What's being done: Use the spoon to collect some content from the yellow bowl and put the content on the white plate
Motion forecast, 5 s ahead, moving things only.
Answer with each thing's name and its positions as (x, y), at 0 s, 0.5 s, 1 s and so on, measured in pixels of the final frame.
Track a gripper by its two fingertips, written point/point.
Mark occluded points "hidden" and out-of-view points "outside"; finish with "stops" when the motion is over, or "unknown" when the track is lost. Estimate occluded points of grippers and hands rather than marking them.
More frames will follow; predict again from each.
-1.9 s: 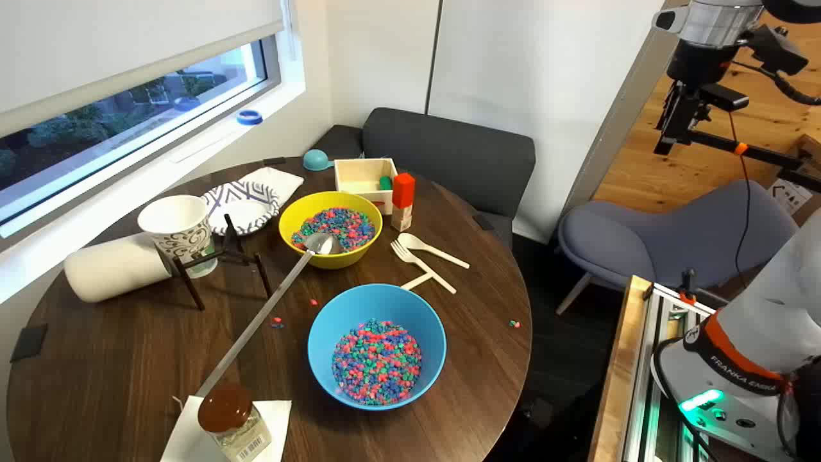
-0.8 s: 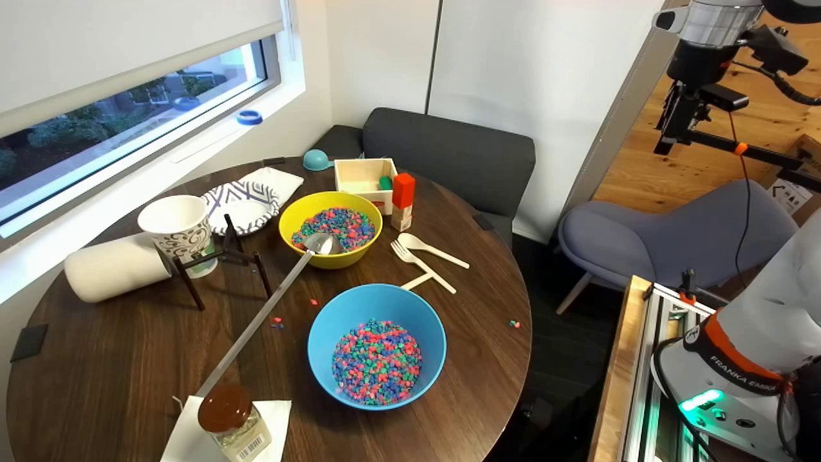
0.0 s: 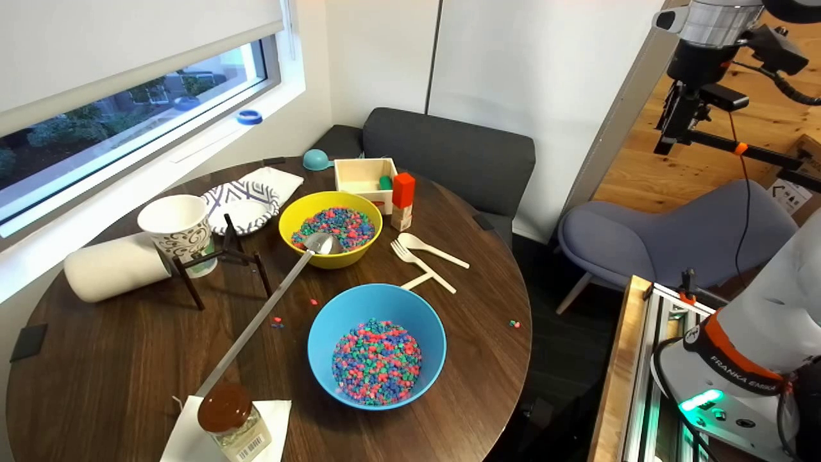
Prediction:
gripper: (661, 130)/(660, 153) (648, 124)/(647, 147) (592, 138)/(592, 165) (541, 170)/(533, 200) (501, 199)/(494, 231) (495, 197)/(488, 228) (469, 212)/(461, 239) (462, 232)/(456, 252) (442, 243)/(440, 248) (438, 246)/(434, 257) (443, 246)/(436, 262)

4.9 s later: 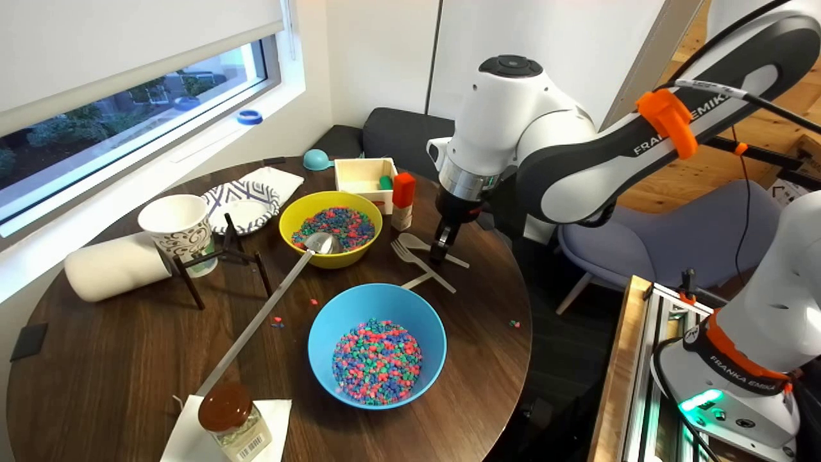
white plastic spoon: (430, 249) (430, 249) (431, 249) (441, 243) (455, 226) (428, 214) (402, 202) (380, 196) (370, 195) (374, 195) (376, 206)
gripper: (442, 247)/(435, 262) (441, 245)/(434, 260) (435, 244)/(430, 254) (440, 246)/(437, 251) (470, 218)/(468, 223) (460, 165)/(459, 170) (415, 181)/(414, 185) (377, 196)/(375, 200) (373, 193)/(372, 198) (378, 192)/(377, 196) (380, 203)/(378, 207)

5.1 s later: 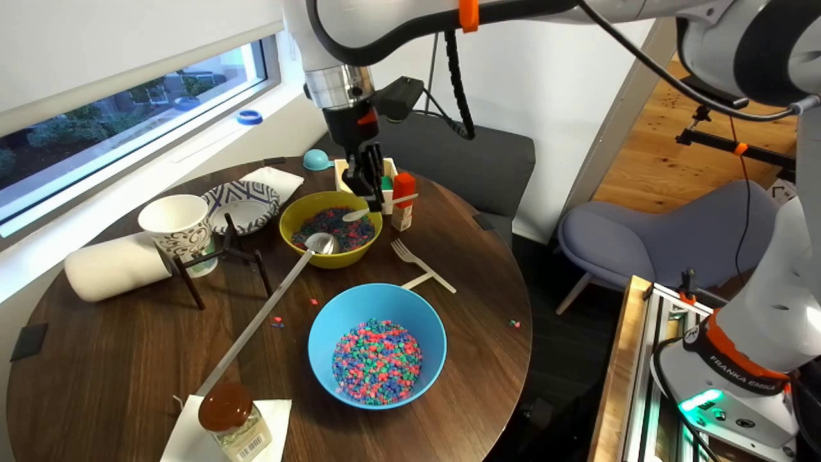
white plastic spoon: (376, 208) (374, 222) (371, 222) (360, 220) (350, 217) (344, 214) (336, 212) (329, 210) (321, 207) stops
yellow bowl of beads: (330, 228) (330, 228) (330, 228) (330, 228) (330, 228) (328, 228) (322, 226) (318, 225) stops
spoonful of colorful beads: (325, 226) (325, 226) (325, 226) (325, 226) (322, 227) (318, 227) (309, 225) (303, 222) (296, 219) (294, 216) (297, 213)
gripper: (380, 205)/(378, 209) (379, 220)/(377, 224) (376, 220)/(374, 224) (368, 218)/(366, 222) (348, 215)/(347, 219) (342, 213)/(342, 217) (335, 210)/(335, 214) (329, 208)/(330, 212) (321, 204)/(322, 208) stops

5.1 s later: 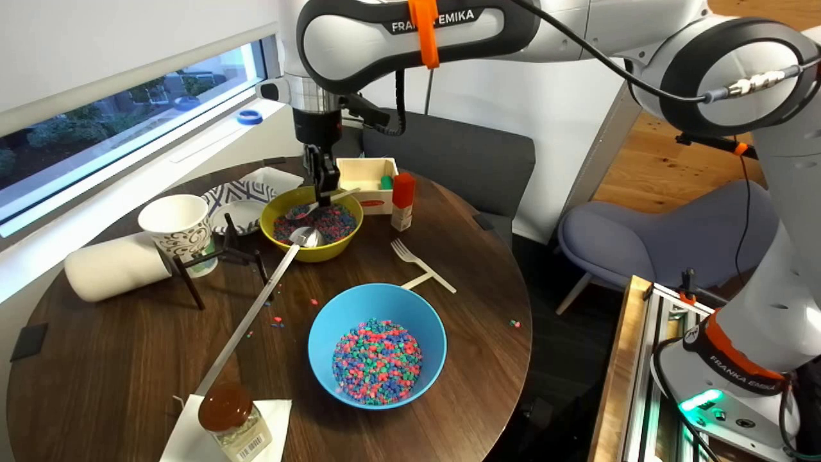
white plastic spoon: (321, 203) (317, 191) (314, 175) (300, 171) (294, 174) (291, 177) (289, 176) (288, 174) (290, 171) (294, 170) hidden
spoonful of colorful beads: (298, 212) (293, 199) (288, 181) (275, 173) (269, 176) (265, 181) (262, 179) (261, 178) (265, 176) (270, 176) hidden
gripper: (324, 201)/(326, 204) (322, 189)/(324, 193) (318, 175)/(320, 178) (307, 168)/(307, 171) (297, 173)/(296, 177) (294, 174)/(294, 179) (288, 172)/(288, 177) (288, 171)/(288, 176) (293, 167)/(293, 172) (299, 165)/(299, 171) (294, 159)/(295, 165)

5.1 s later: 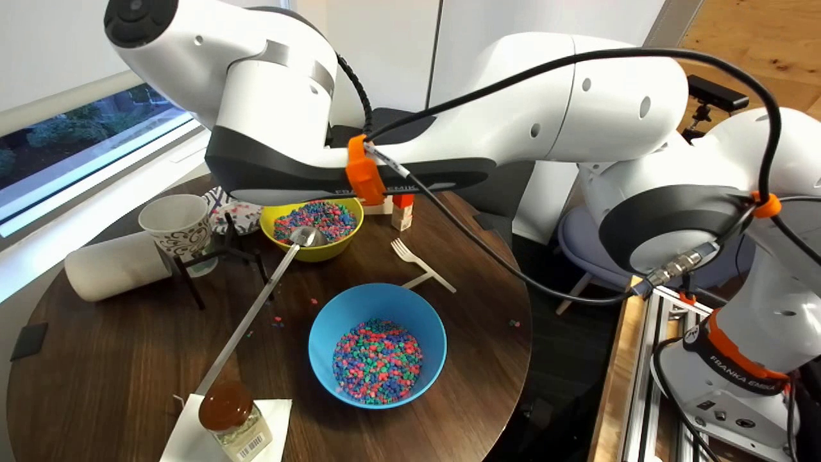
white plastic spoon: hidden hidden hidden hidden hidden hidden (285, 159) (314, 176) (343, 192) (347, 200) (343, 204)
gripper: (292, 157)/(294, 163) (279, 147)/(282, 154) (271, 139)/(274, 146) (265, 134)/(269, 141) (271, 140)/(275, 146) (284, 139)/(287, 146) (297, 154)/(300, 160) (326, 170)/(329, 175) (351, 188)/(353, 193) (352, 192)/(357, 202) (341, 153)/(352, 182)

